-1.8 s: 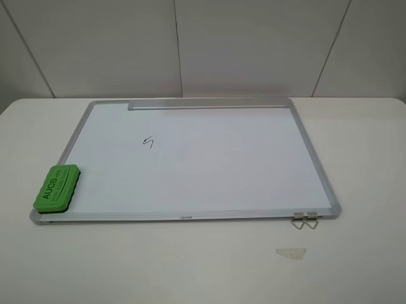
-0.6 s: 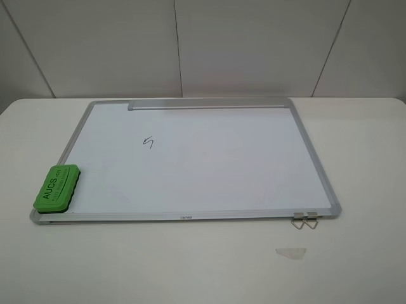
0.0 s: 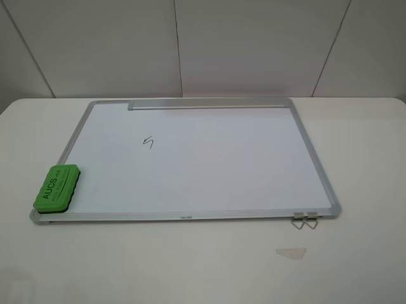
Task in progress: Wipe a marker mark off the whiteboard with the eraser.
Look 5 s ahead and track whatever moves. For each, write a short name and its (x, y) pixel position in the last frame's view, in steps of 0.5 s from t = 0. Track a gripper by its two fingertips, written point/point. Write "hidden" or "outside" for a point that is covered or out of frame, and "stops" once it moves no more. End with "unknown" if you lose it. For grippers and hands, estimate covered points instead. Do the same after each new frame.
green whiteboard eraser: (57, 189) (57, 189) (57, 189) (57, 189) (57, 189) (57, 189) (56, 187) (49, 159) (83, 138) (141, 131) (152, 144)
black robot gripper: outside outside outside outside (37, 198)/(77, 193) (38, 198)/(74, 195) (38, 196)/(72, 194) (31, 168)/(67, 166) (65, 146)/(99, 146) (126, 137)/(153, 139) (138, 147)/(163, 151)

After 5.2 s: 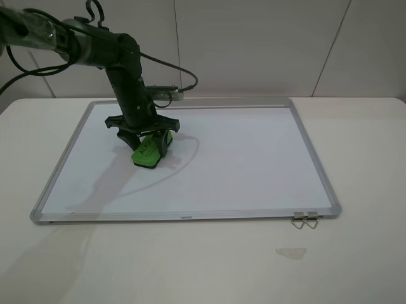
green whiteboard eraser: (152, 149) (134, 149) (144, 151) (154, 154) (164, 156) (138, 146) (119, 122) (104, 84) (67, 110) (49, 177) (52, 194)
black robot gripper: (138, 152)/(163, 156) (120, 151)/(145, 157) (129, 153)/(155, 160) (139, 155)/(164, 162) (148, 156)/(174, 165) (123, 148)/(149, 154) (104, 126)/(131, 130) (87, 90)/(119, 93) (47, 118)/(86, 119) (31, 186)/(70, 181) (33, 203)/(72, 198)

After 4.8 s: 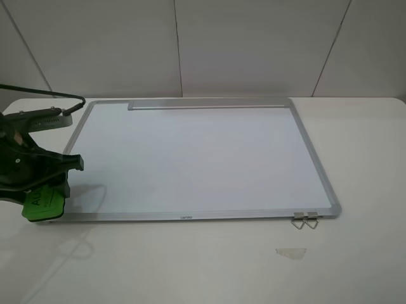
green whiteboard eraser: (46, 195) (58, 193) stops
black robot gripper: (28, 205)/(67, 198) (39, 201)/(76, 199) (39, 198)/(75, 197) (38, 198)/(75, 196) (29, 196)/(69, 193) (16, 193)/(58, 190) outside outside outside outside outside

